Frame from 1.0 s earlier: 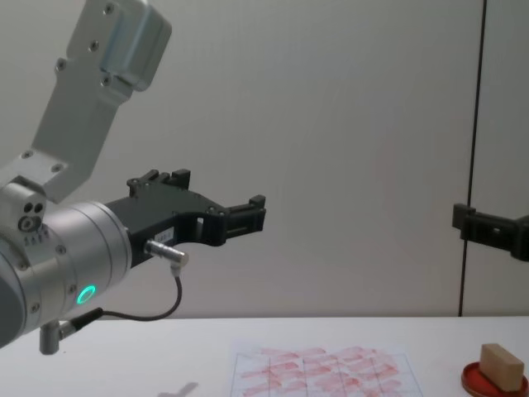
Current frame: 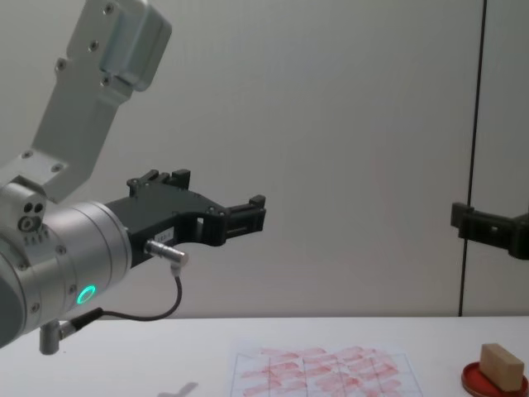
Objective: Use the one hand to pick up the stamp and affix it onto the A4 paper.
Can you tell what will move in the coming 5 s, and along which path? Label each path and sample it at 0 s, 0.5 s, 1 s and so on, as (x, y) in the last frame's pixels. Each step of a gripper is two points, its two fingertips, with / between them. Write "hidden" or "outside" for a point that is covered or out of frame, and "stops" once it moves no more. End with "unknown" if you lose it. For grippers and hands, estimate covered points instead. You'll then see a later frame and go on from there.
wooden stamp: (501, 366) (501, 366) (501, 366) (501, 366) (501, 366) (501, 366) (501, 368) (504, 373) (493, 351) (465, 289) (387, 256)
robot's right gripper: (449, 218)/(523, 205) (453, 236)/(527, 224) (464, 287)/outside (462, 325)/outside (462, 356)/(527, 342) (473, 368)/(516, 359) (485, 363)/(500, 360) (488, 378)/(504, 375) (488, 377)/(503, 375) (450, 286)/(466, 284) (374, 252)/(389, 250)

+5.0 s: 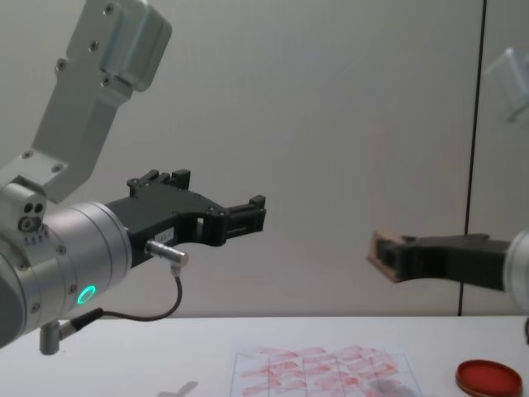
wooden stamp: (387, 256) (321, 318) (314, 371) (322, 392) (326, 395) (328, 374) (330, 335) (360, 275) (423, 277) (470, 310) (489, 346)
robot's right gripper: (374, 252)/(389, 250) (307, 319)/(323, 314) (300, 378)/(315, 371) outside/(322, 391) outside outside (314, 380)/(329, 373) (340, 269)/(355, 265) (409, 268)/(425, 264) (459, 315)/(475, 310) (475, 347)/(491, 342)

